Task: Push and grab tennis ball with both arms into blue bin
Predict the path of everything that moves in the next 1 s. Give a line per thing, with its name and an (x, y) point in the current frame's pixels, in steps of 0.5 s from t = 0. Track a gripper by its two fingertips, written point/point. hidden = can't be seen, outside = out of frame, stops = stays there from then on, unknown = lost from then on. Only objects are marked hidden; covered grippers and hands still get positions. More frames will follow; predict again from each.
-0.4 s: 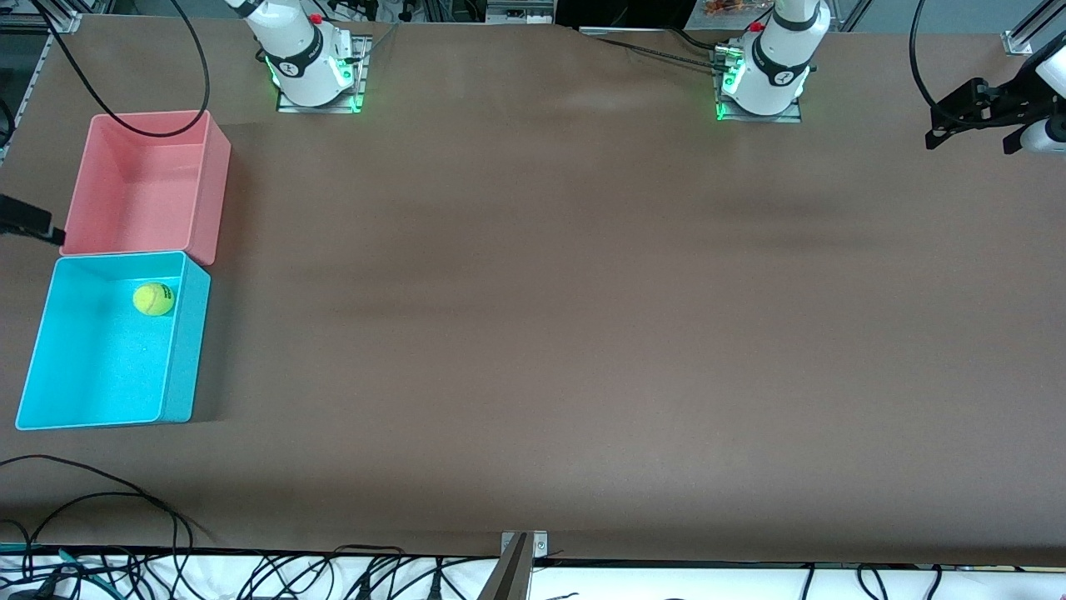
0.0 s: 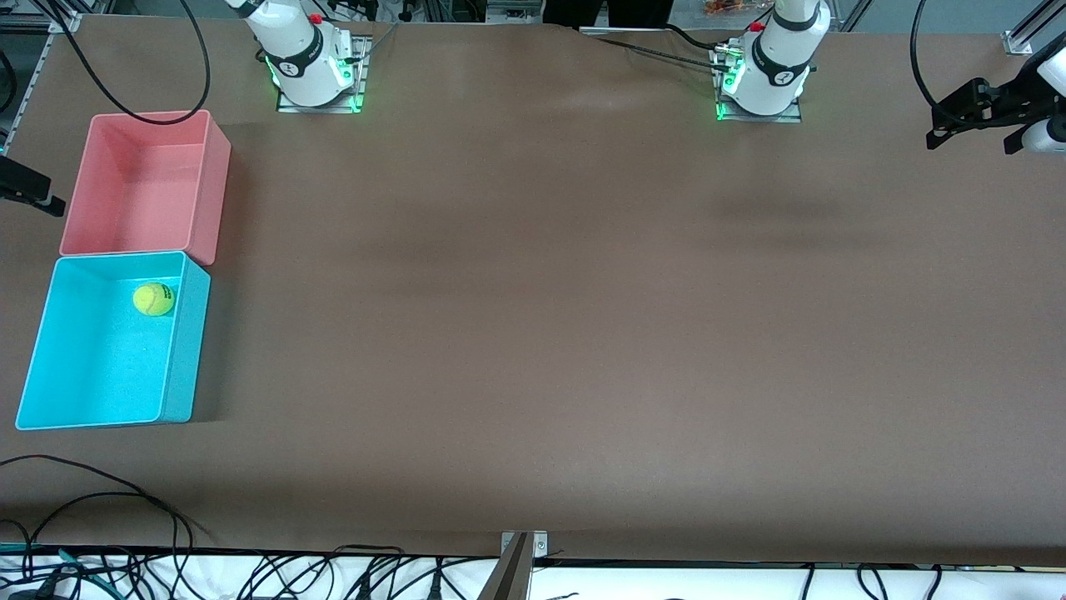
robot's right gripper: outside/(61, 210) (32, 211)/(100, 210) (41, 205)/(108, 204)

